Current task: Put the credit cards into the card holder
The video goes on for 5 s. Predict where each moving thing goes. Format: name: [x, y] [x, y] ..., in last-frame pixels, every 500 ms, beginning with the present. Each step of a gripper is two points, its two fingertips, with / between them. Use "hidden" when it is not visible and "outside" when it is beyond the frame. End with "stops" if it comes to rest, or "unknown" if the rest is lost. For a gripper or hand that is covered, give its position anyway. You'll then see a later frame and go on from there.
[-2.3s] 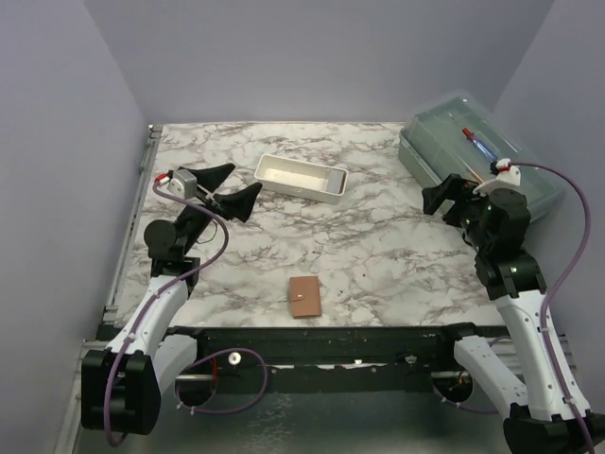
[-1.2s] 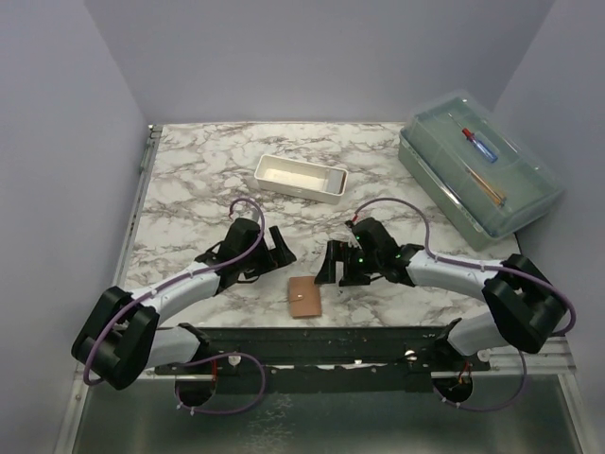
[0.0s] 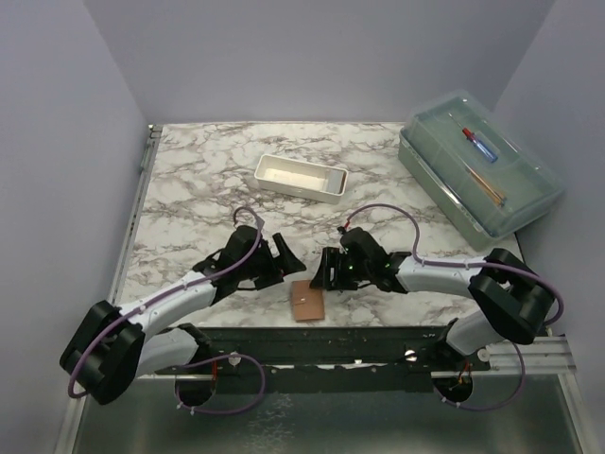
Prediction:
brown leather card holder: [307, 300] [313, 282] [319, 265] [318, 265] [319, 264] [318, 262] [320, 260] [323, 260] [325, 263] [330, 265] [331, 265]
robot's left gripper: [284, 279]/[305, 267] [298, 295]/[306, 289] [304, 254]/[311, 248] [304, 259]/[311, 257] [308, 262]/[311, 261] [308, 261]/[316, 258] [311, 258]/[320, 257] [309, 255]/[309, 255] [310, 252]/[310, 252] [320, 252]/[320, 252] [308, 254]/[308, 254]
robot's right gripper: [311, 285]/[328, 286] [314, 285]/[324, 286] [322, 252]/[338, 253] [320, 261]/[336, 263] [325, 260]/[337, 264] [324, 262]/[324, 262] [325, 259]/[325, 259] [329, 261]/[329, 261] [334, 257]/[349, 260] [328, 254]/[346, 259] [346, 262]/[346, 262]

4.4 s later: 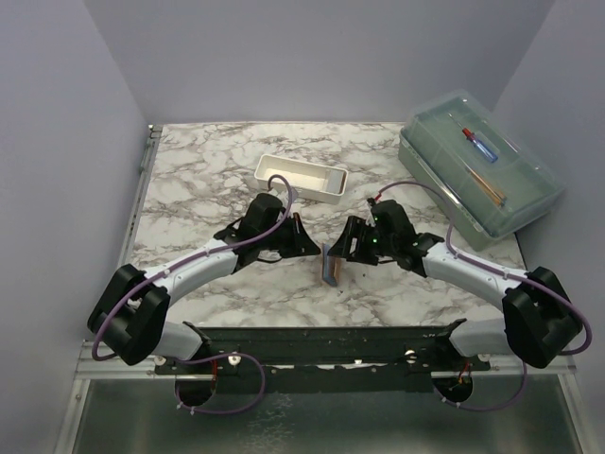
robot's left gripper: [319, 251]/[319, 251] [314, 254]/[314, 254] [298, 260]/[316, 253] [315, 269]/[332, 263] [323, 267]/[331, 264] [326, 264]/[328, 264] [325, 263]/[327, 262] [309, 267]/[316, 265] [309, 266]/[314, 265] [311, 262]/[313, 262] [305, 263]/[310, 262]
robot's right gripper: [329, 253]/[346, 258] [344, 260]/[344, 260] [342, 263]/[342, 263] [342, 264]/[342, 264] [341, 264]/[341, 264] [347, 261]/[361, 264] [347, 267]/[363, 269] [349, 268]/[366, 270] [327, 252]/[336, 253] [315, 258]/[322, 257] [334, 268]/[334, 268]

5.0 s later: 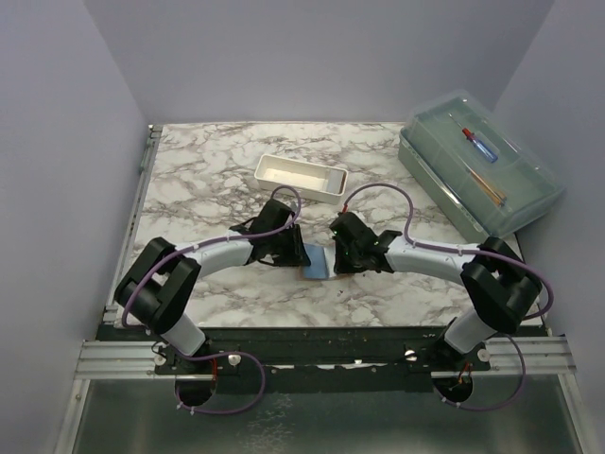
brown leather card holder: [327, 262] [329, 261] [325, 263] [321, 262] [322, 263] [318, 263] [313, 263] stops
robot's left gripper: [304, 263]/[309, 262] [321, 239]/[325, 238] [320, 261]/[320, 261] [307, 267]/[307, 267] [307, 267]/[307, 267] [304, 265]/[304, 265] [296, 271]/[296, 271] [295, 258]/[302, 256] [297, 266]/[299, 265] [297, 269]/[298, 268] [294, 271]/[295, 270]
robot's right gripper: [336, 269]/[336, 269] [330, 271]/[330, 271] [332, 272]/[332, 272] [331, 271]/[335, 272] [321, 251]/[322, 251] [337, 267]/[338, 268] [339, 264]/[340, 265] [334, 232]/[338, 233] [308, 246]/[311, 246] [322, 252]/[325, 252] [325, 231]/[332, 231]

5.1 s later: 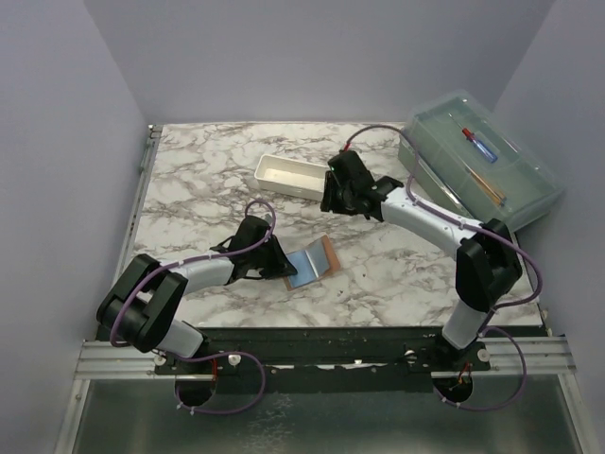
silver-grey credit card: hidden hidden hidden hidden hidden hidden hidden hidden [339, 184] [335, 199] [327, 223]
robot's right gripper: [323, 207]/[337, 208] [320, 178]/[340, 179] [325, 178]/[345, 177] [328, 184]/[348, 182] [332, 185]/[349, 182] [333, 185]/[351, 181] [336, 182]/[349, 178] [339, 178]/[345, 176] [337, 178]/[337, 178] [338, 171]/[338, 171] [320, 236]/[320, 236]

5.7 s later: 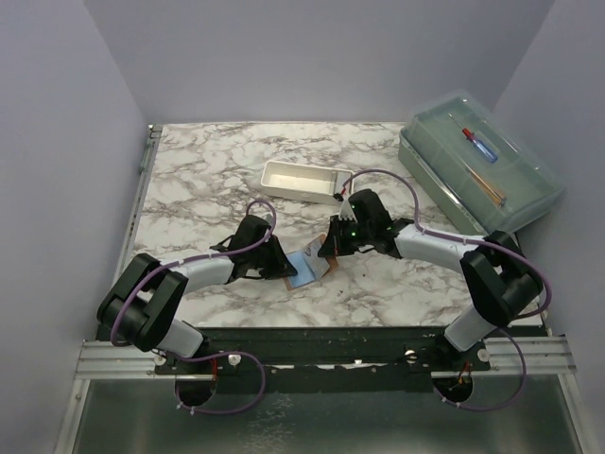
silver-grey credit card: [317, 257] [317, 258] [318, 258] [316, 257] [313, 256] [311, 256] [308, 261] stops
robot's left gripper: [295, 272]/[296, 272] [295, 272]/[296, 272] [295, 273]/[296, 272] [295, 273]/[296, 272] [294, 273]/[295, 272] [286, 276]/[290, 275] [285, 278]/[285, 278] [286, 277]/[286, 277] [292, 274]/[292, 274] stops

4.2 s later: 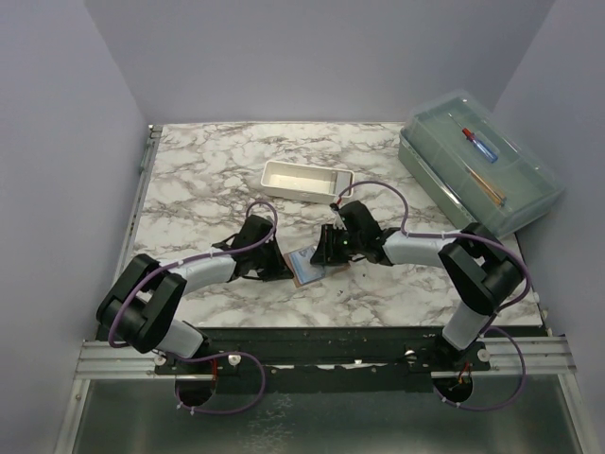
robot's left gripper: [293, 275]/[293, 275] [293, 275]/[293, 275] [293, 275]/[293, 275] [293, 275]/[293, 275] [293, 275]/[293, 275] [286, 273]/[288, 272] [287, 267]/[290, 265] [294, 265]/[299, 263] [295, 267]/[302, 264] [298, 268]/[304, 265] [302, 261]/[307, 259]

